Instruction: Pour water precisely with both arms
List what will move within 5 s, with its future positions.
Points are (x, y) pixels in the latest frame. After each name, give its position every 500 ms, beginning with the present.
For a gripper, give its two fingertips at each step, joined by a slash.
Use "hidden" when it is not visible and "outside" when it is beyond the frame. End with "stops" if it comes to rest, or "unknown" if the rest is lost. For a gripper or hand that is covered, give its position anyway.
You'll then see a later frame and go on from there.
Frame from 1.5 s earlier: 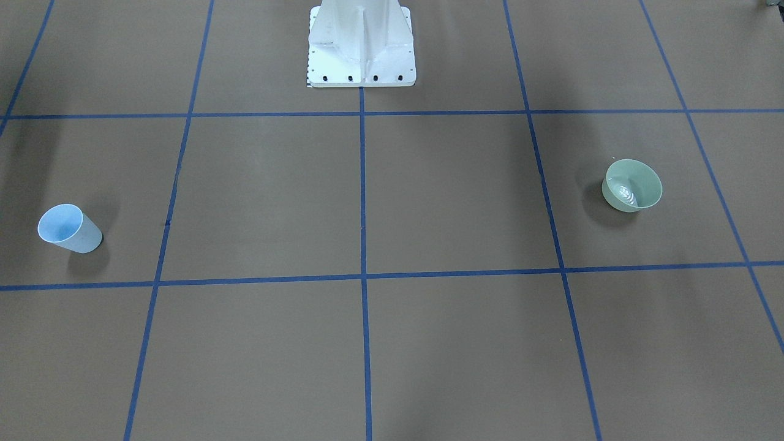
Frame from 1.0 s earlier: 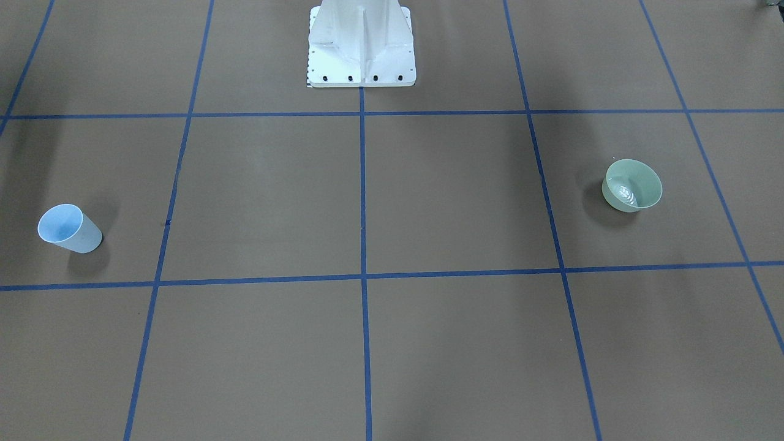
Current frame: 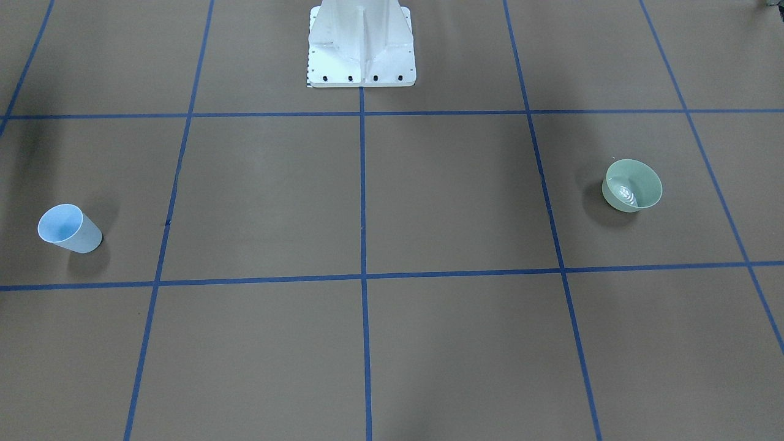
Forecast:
pale green bowl: (632, 185) (632, 185) (632, 185) (632, 185) (631, 185) (630, 185) (610, 180) (568, 178) (499, 179) (424, 179) (361, 178)
robot's left gripper: outside outside (775, 187)/(725, 168) (712, 193)/(669, 182) (681, 196)/(644, 188) (660, 198)/(647, 195) (637, 191)/(636, 191) (586, 190)/(586, 190) (467, 184)/(466, 183) (401, 190)/(400, 190) (384, 185)/(383, 185)

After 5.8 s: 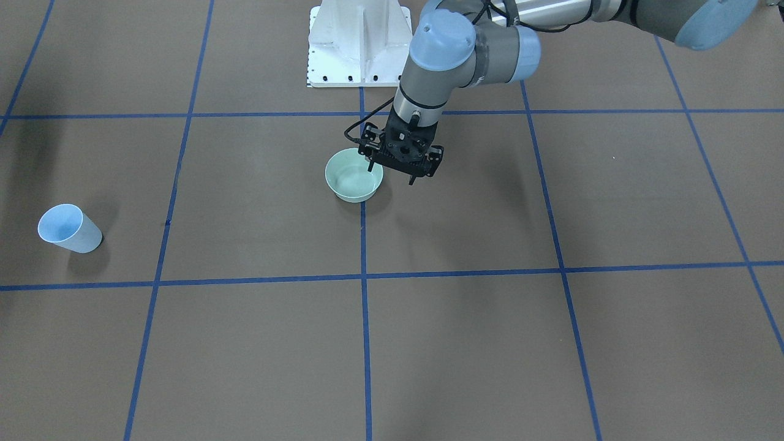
light blue cup: (70, 228) (70, 228) (70, 228) (70, 228) (70, 228) (70, 228) (69, 228) (67, 229) (65, 229) (59, 233) (52, 239)
robot's left gripper: (407, 183)/(374, 172) (508, 159)/(459, 142) (693, 171)/(635, 150) outside/(779, 145) outside stops
robot's right gripper: outside outside outside (39, 178)/outside (116, 188)/(69, 177) (123, 196)/(81, 179) (111, 212)/(73, 193) (107, 225)/(70, 205) (90, 235)/(53, 214) (74, 249)/(39, 225) (72, 263)/(37, 238)

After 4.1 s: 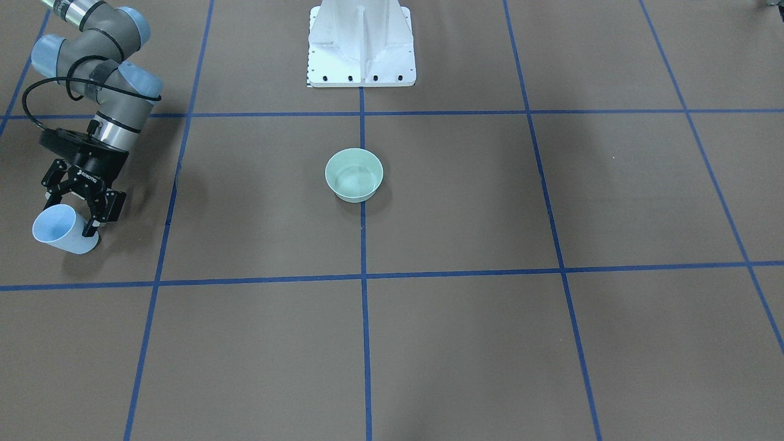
light blue cup: (65, 229) (58, 234) (51, 239) (44, 245) (73, 246) (106, 246) (180, 211) (251, 178) (291, 166) (309, 166) (312, 159)
robot's right gripper: (86, 237)/(50, 215) (75, 253)/(40, 229) (70, 263)/(36, 239) (52, 269)/(24, 249) (80, 274)/(46, 261) (149, 257)/(111, 257) (212, 218)/(177, 232) (278, 180)/(256, 204) (309, 168)/(292, 194) (330, 165)/(313, 189) (340, 155)/(323, 179)

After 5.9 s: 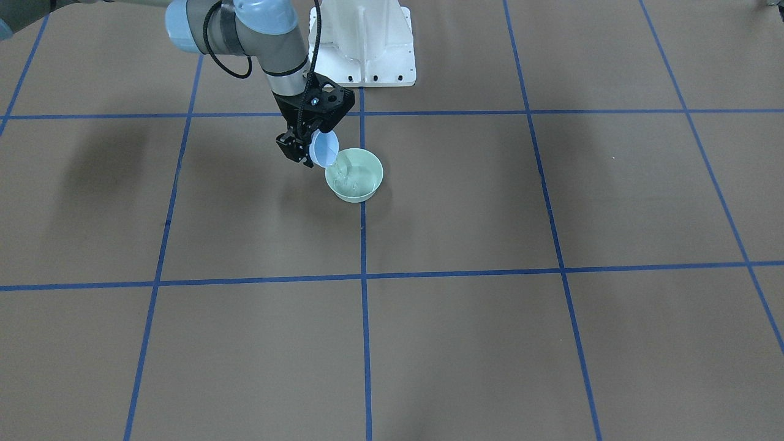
light blue cup: (317, 147) (320, 138) (323, 130) (329, 127) (339, 132) (328, 147) (313, 165) (281, 180) (202, 190) (123, 201) (91, 213)
robot's right gripper: (328, 144)/(309, 165) (338, 132)/(317, 153) (339, 126)/(317, 146) (343, 128)/(322, 147) (352, 132)/(330, 151) (365, 141)/(343, 162) (354, 165)/(325, 185) (293, 203)/(255, 213) (199, 221)/(161, 220) (110, 229)/(74, 220) (85, 238)/(51, 227)

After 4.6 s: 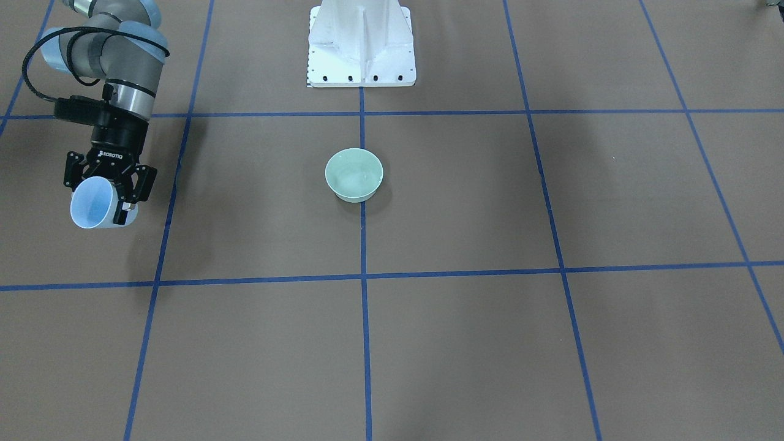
light blue cup: (102, 203) (87, 216) (72, 228) (74, 224) stops
robot's left gripper: outside outside outside outside outside outside/(753, 148) (726, 175)/(675, 153) (580, 181)/(535, 164) (478, 172)/(435, 166) (414, 173)/(373, 174) (402, 173)/(369, 174)
robot's right gripper: (98, 233)/(62, 223) (81, 239)/(49, 228) (80, 239)/(39, 225) (81, 234)/(38, 221) (78, 234)/(29, 220) (43, 265)/outside outside outside outside outside outside

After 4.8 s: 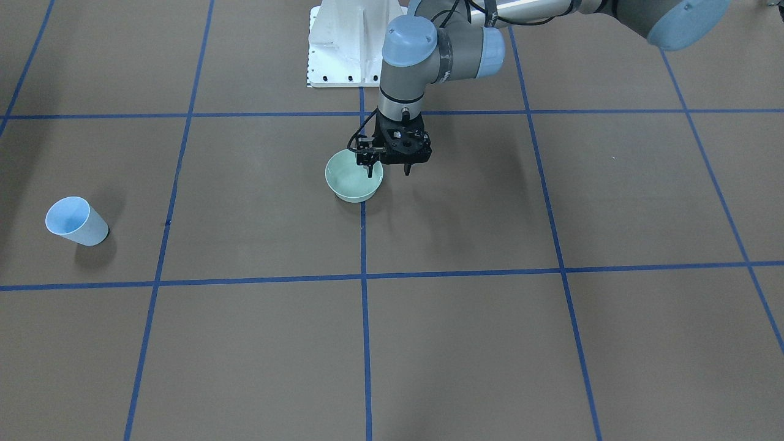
pale green bowl: (354, 175) (352, 173) (362, 171) (399, 170) (476, 175) (577, 186) (615, 201) (623, 205) (625, 208) stops
robot's left gripper: (407, 175)/(370, 176) (390, 173)/(375, 173) (376, 166)/(375, 166) (422, 171)/(421, 171) (535, 190)/(534, 189) (607, 193)/(606, 193) (642, 211)/(641, 211) (654, 217)/(653, 217) (667, 222)/(653, 216) (765, 225)/(716, 210) outside

